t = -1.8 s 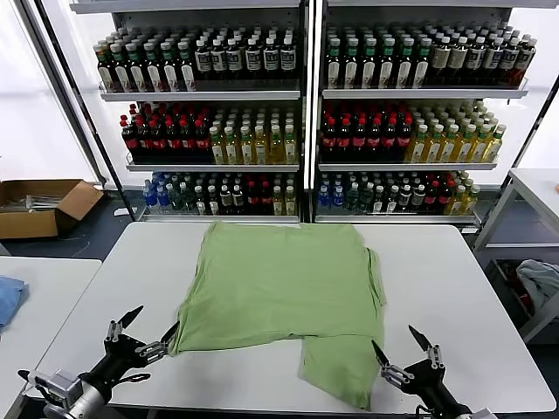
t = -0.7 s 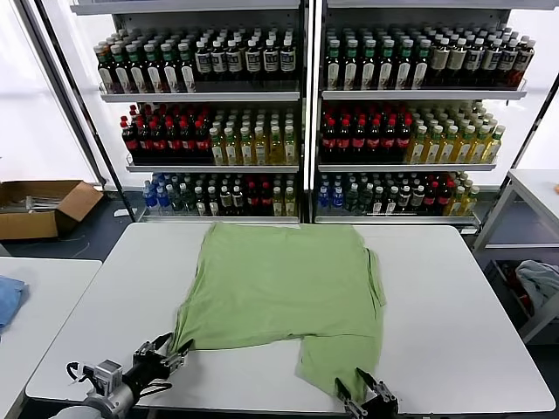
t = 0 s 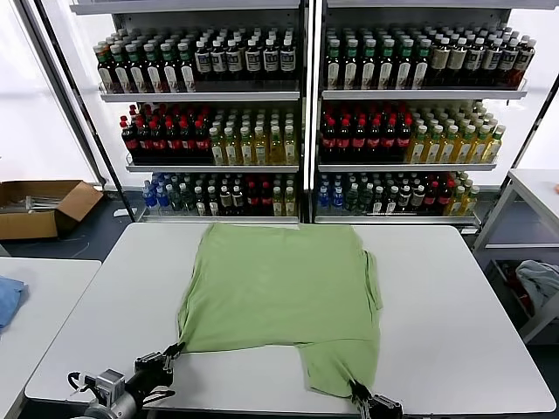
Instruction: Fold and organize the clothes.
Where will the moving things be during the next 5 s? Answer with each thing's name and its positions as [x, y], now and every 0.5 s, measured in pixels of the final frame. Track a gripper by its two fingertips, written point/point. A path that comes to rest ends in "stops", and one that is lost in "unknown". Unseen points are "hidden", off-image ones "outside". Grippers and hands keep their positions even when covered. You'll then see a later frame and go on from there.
green polo shirt: [287, 299] [287, 312] [285, 310] [285, 300] [286, 286] [286, 285] [286, 285] [286, 286] [281, 300] [274, 320] [269, 336]
robot's left gripper: [180, 346]/[182, 347] [172, 350]/[174, 350] [172, 348]/[174, 349] [180, 305]/[182, 305] [190, 282]/[192, 283] [166, 287]/[185, 288] [163, 312]/[193, 313] [175, 319]/[187, 320] [173, 336]/[175, 337] [151, 375]/[153, 375] [128, 364]/[147, 367]
robot's right gripper: [358, 388]/[356, 389] [369, 397]/[366, 398] [373, 368]/[370, 369] [379, 311]/[377, 311] [369, 284]/[363, 285] [388, 295]/[364, 299] [390, 328]/[365, 333] [379, 335]/[373, 337] [379, 346]/[376, 347] [383, 379]/[380, 380] [400, 348]/[376, 354]

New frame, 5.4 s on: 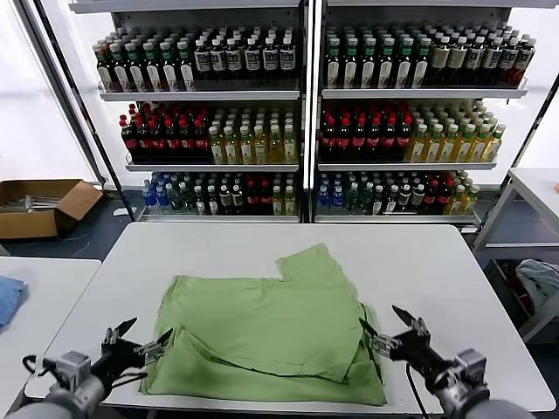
green polo shirt: [269, 336] [269, 336] [269, 336] [269, 336] [268, 335] [267, 334] [266, 332] [266, 341] [268, 354] stops
robot's left gripper: [135, 323]/[168, 332] [162, 284]/[191, 292] [165, 273]/[191, 279] [167, 277]/[191, 283] [183, 287]/[191, 289] [184, 283]/[186, 284] [179, 265]/[181, 265] [169, 282]/[171, 282] [160, 322]/[168, 324] [134, 329]/[164, 333] [142, 342]/[178, 338]
robot's right gripper: [391, 298]/[361, 309] [366, 255]/[340, 265] [343, 242]/[319, 252] [336, 252]/[319, 260] [328, 259]/[325, 261] [331, 253]/[329, 254] [343, 258]/[341, 259] [355, 292]/[353, 293] [383, 316]/[372, 319] [435, 309]/[403, 314] [440, 312]/[405, 317]

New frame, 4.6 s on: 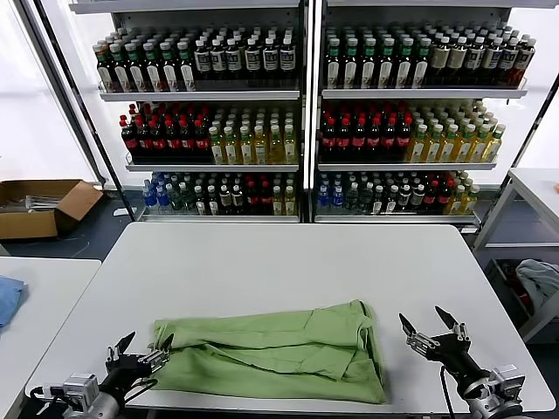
green polo shirt: [269, 356] [269, 356] [269, 356] [240, 348] [211, 339] [182, 331] [205, 335] [215, 338] stops
robot's left gripper: [133, 333]/[168, 335] [146, 346]/[181, 342] [165, 349]/[180, 347] [162, 343]/[164, 343] [88, 308]/[91, 308] [102, 280]/[105, 279] [187, 290]/[189, 290] [243, 319]/[251, 319] [240, 316]/[266, 314] [160, 305]/[193, 302] [154, 323]/[186, 320]
robot's right gripper: [440, 311]/[405, 316] [439, 311]/[404, 316] [431, 303]/[396, 309] [428, 296]/[393, 301] [428, 289]/[393, 295] [427, 291]/[391, 296] [422, 293]/[385, 299] [423, 295]/[386, 300] [418, 295]/[382, 301] [418, 300]/[382, 305] [416, 300]/[379, 306]

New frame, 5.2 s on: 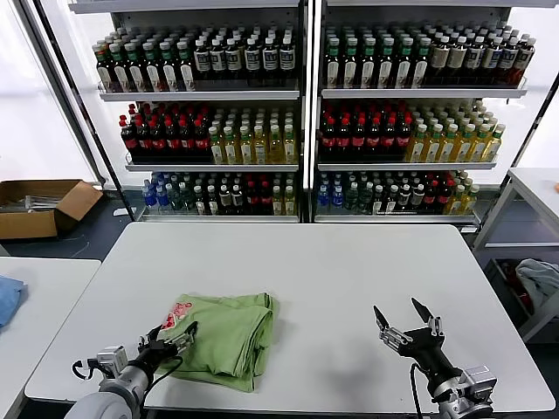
green polo shirt: [216, 340] [219, 339] [169, 330] [120, 321] [70, 312] [135, 314] [201, 316] [227, 319] [238, 324] [249, 324] [278, 324]
robot's left gripper: [161, 326]/[193, 323] [174, 326]/[192, 324] [172, 324]/[174, 323] [76, 300]/[79, 299] [34, 278]/[37, 277] [176, 301]/[179, 300] [237, 294]/[239, 294] [252, 289]/[264, 284] [198, 280]/[227, 268] [168, 282]/[200, 269] [149, 281]/[184, 270]
robot's right gripper: [415, 302]/[379, 307] [414, 301]/[378, 307] [414, 296]/[377, 302] [416, 294]/[379, 298] [419, 300]/[382, 304] [421, 311]/[384, 315] [414, 313]/[377, 317] [392, 318]/[357, 321] [321, 326]/[290, 329] [282, 325]/[267, 328] [294, 320]/[291, 321]

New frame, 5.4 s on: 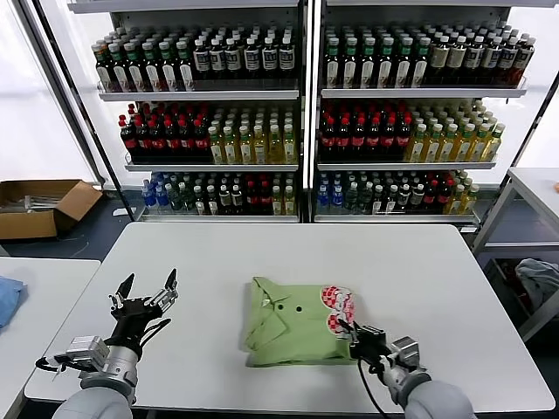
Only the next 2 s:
green polo shirt: [300, 324] [310, 324] [315, 324] stops
robot's left gripper: [133, 277]/[173, 271] [138, 275]/[177, 271] [138, 280]/[177, 276] [139, 277]/[179, 273] [124, 267]/[165, 266]
robot's right gripper: [339, 319]/[336, 320] [388, 302]/[369, 308] [358, 298]/[327, 306] [363, 289]/[331, 296] [426, 279]/[390, 281]

